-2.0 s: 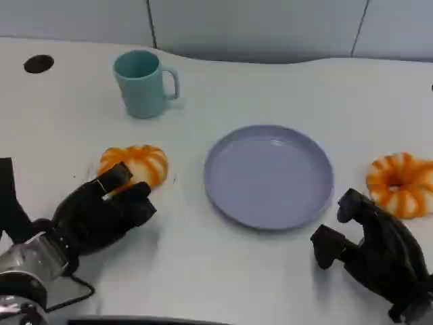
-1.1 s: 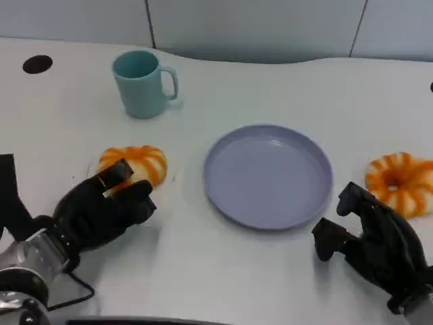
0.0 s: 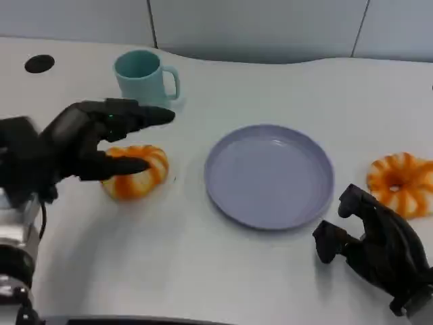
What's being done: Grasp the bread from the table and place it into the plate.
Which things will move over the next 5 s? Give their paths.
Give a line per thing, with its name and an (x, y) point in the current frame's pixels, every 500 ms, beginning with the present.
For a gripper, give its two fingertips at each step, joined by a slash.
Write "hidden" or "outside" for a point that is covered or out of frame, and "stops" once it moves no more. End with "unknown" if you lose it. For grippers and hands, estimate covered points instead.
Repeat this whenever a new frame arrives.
orange-striped ring bread: (133, 172) (131, 172) (131, 173) (118, 194) (118, 192) (117, 191) (117, 191) stops
left black three-finger gripper: (147, 165)/(173, 116) (123, 181)/(150, 148) (118, 188)/(138, 158) (116, 194)/(134, 169) (120, 190)/(140, 166) (124, 186)/(144, 162) (127, 184)/(144, 155) (124, 191)/(143, 156) (124, 194)/(142, 159) (125, 196)/(141, 161) (129, 194)/(145, 162)
right black three-finger gripper: (325, 261)/(343, 215) (325, 259)/(342, 213) (327, 265)/(344, 219) (328, 272)/(346, 223) (328, 273)/(347, 225) (327, 274)/(347, 227) (328, 276)/(347, 228) (328, 279)/(347, 230) (327, 283)/(346, 234) (327, 287)/(346, 238) (328, 287)/(348, 238)

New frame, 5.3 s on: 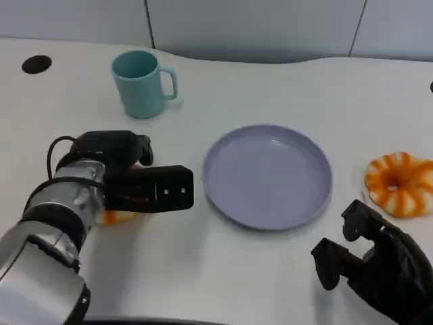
orange-striped ring bread: (120, 194) (120, 194) (119, 193) (117, 193) (117, 193) (117, 193) (115, 191) (114, 190) (112, 188) (120, 173) (129, 154)
left black three-finger gripper: (132, 193)/(147, 162) (136, 183)/(155, 155) (138, 170)/(162, 142) (133, 160)/(156, 129) (120, 159)/(137, 125) (112, 201)/(134, 163) (111, 202)/(135, 164) (109, 202)/(136, 165) (108, 202)/(137, 167) (116, 188)/(146, 158) (124, 170)/(155, 146)
right black three-finger gripper: (329, 287)/(350, 238) (328, 285)/(349, 236) (328, 282)/(349, 233) (328, 279)/(349, 230) (326, 276)/(346, 228) (327, 275)/(347, 227) (326, 274)/(347, 226) (325, 274)/(346, 225) (324, 273)/(346, 225) (323, 272)/(345, 224) (321, 270)/(343, 221)

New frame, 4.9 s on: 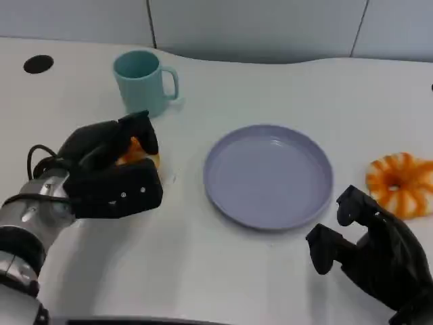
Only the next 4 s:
orange-striped ring bread: (127, 161) (163, 134) (216, 112) (266, 140) (263, 179) (283, 190) stops
left black three-finger gripper: (122, 176)/(153, 152) (160, 155)/(188, 126) (215, 139)/(239, 103) (261, 164)/(297, 122) (262, 167)/(301, 103) (220, 150)/(244, 98) (145, 129)/(173, 112) (114, 161)/(156, 152) (144, 188)/(156, 169)
right black three-finger gripper: (322, 272)/(344, 223) (317, 266)/(339, 217) (313, 260)/(334, 212) (309, 258)/(330, 210) (310, 257)/(331, 209) (311, 257)/(332, 209) (318, 259)/(339, 210) (326, 262)/(347, 214) (329, 263)/(350, 215)

